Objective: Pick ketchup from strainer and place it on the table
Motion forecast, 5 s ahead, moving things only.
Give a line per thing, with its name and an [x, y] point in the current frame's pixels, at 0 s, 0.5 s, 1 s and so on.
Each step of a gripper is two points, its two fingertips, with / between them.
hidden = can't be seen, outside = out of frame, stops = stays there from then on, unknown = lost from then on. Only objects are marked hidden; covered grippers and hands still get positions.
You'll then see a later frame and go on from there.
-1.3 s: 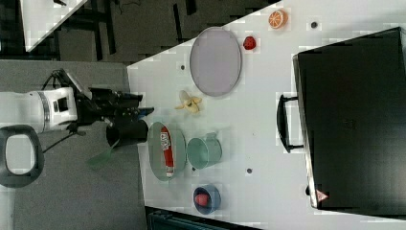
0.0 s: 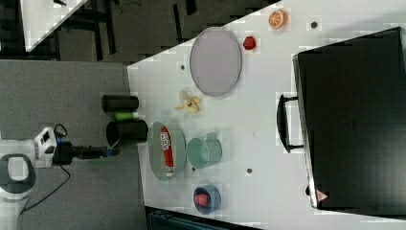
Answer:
red ketchup bottle: [167, 150] [167, 150] [167, 150] [167, 150] [164, 147] [148, 146] [118, 144] [130, 124] [170, 98] [199, 98] [218, 112]
robot gripper: [120, 152]/[112, 152] [137, 152]/[129, 152] [155, 152]/[146, 153] [172, 152]/[164, 153] [171, 150]/[163, 151] [157, 149]/[148, 150] [130, 149]/[120, 151] [144, 129]/[134, 132] [183, 107]/[173, 108] [210, 108]/[200, 108] [225, 120]/[216, 120]

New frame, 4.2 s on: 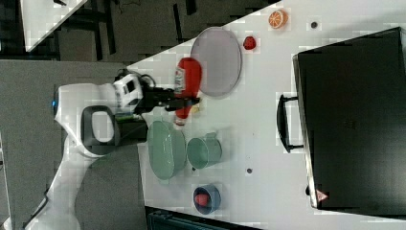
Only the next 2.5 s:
red ketchup bottle: [187, 89] [205, 103] [224, 117] [240, 129] stops
robot gripper: [199, 100]/[189, 100] [215, 112]/[205, 112] [230, 124]/[222, 124] [240, 133]/[231, 132] [208, 120]/[193, 111] [188, 111]/[169, 98]

